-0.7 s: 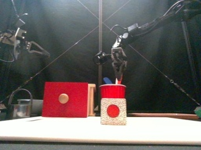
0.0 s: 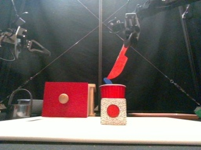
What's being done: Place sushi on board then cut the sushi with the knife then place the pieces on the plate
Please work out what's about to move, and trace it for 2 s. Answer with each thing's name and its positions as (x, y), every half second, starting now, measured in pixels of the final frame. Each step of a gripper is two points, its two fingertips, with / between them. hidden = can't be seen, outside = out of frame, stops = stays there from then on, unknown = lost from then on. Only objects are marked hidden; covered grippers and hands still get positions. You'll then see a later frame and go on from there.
red plastic knife: (120, 61) (107, 46) (108, 36) (110, 39) (111, 42)
red drawer with wooden knob: (66, 100) (66, 100) (66, 100) (68, 99) (71, 99)
robot's left gripper: (45, 54)/(45, 54) (53, 45)/(53, 45) (59, 78)/(59, 78) (70, 90)/(70, 89) (76, 73)/(76, 73)
robot's right gripper: (123, 45)/(123, 47) (129, 34)/(128, 36) (134, 28)/(133, 31) (136, 32)/(135, 34) (143, 35)/(141, 38)

